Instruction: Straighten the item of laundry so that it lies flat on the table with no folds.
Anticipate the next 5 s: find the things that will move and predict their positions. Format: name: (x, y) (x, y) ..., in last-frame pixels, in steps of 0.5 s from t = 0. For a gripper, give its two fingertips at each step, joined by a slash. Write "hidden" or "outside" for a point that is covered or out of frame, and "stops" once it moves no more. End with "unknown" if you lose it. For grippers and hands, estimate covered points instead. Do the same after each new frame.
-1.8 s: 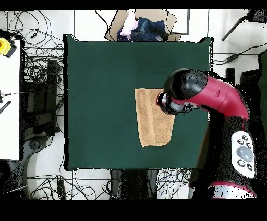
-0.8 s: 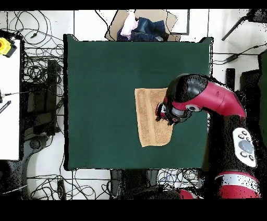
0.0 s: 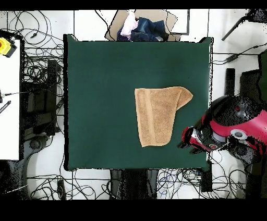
gripper: (183, 147)/(192, 151) (179, 147)/(188, 150) (175, 145)/(183, 148) (170, 141)/(178, 144) (165, 135)/(172, 137) (163, 132)/(170, 133) (161, 132)/(167, 133) stops

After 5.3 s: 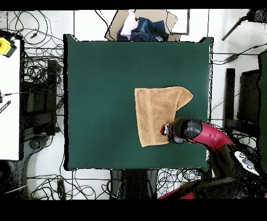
tan towel: (159, 113) (159, 113) (159, 113) (158, 112) (157, 105) (156, 104) (156, 102) (154, 98) (153, 90) (154, 85) (155, 86)
gripper: (161, 132)/(168, 133) (161, 132)/(168, 133) (161, 132)/(168, 133) (161, 131)/(167, 132) (160, 122)/(166, 123) (162, 120)/(162, 120) (161, 119)/(161, 119) (160, 115)/(160, 115) (159, 106)/(159, 106) (160, 100)/(160, 100) (157, 100)/(160, 102)

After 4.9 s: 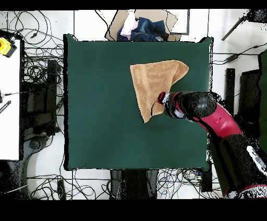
gripper: (157, 100)/(160, 101) (149, 107)/(157, 108) (151, 109)/(158, 109) (160, 106)/(168, 107) (160, 106)/(167, 107) (158, 110)/(165, 111) (160, 109)/(167, 111) (159, 107)/(166, 109) (158, 107)/(165, 108) (154, 106)/(161, 107) (150, 106)/(157, 106)

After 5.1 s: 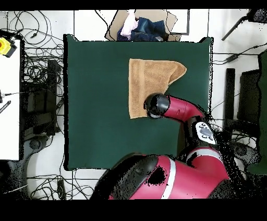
tan towel: (151, 84) (149, 84) (149, 83) (148, 82) (147, 81) (147, 80) (147, 80) (147, 80) (146, 80) (145, 85) (146, 93)
gripper: (149, 105)/(156, 106) (147, 105)/(154, 105) (146, 104)/(153, 104) (145, 102)/(152, 103) (143, 100)/(150, 101) (143, 100)/(149, 101) (146, 100)/(146, 100) (146, 100)/(146, 100) (144, 103)/(144, 103) (140, 108)/(140, 108) (144, 116)/(144, 116)

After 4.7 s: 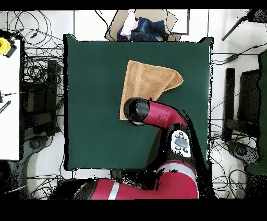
tan towel: (145, 88) (146, 96) (148, 104) (151, 113) (151, 124) stops
gripper: (141, 111)/(141, 111) (144, 120)/(144, 120) (145, 128)/(145, 128) (150, 139)/(150, 139) (152, 150)/(154, 150) (149, 156)/(156, 155) (155, 152)/(162, 153) (169, 134)/(177, 136) (181, 111)/(190, 113) (176, 96)/(185, 97) (175, 95)/(184, 97)

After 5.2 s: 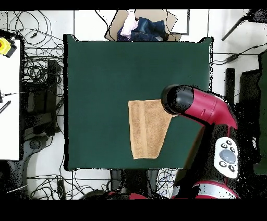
gripper: (176, 95)/(184, 97) (178, 91)/(186, 94) (176, 91)/(183, 96) (171, 86)/(178, 92) (165, 80)/(171, 86) (150, 72)/(155, 78) (141, 71)/(145, 77) (135, 71)/(139, 78) (140, 79)/(143, 86) (153, 96)/(155, 104) (150, 103)/(152, 111)

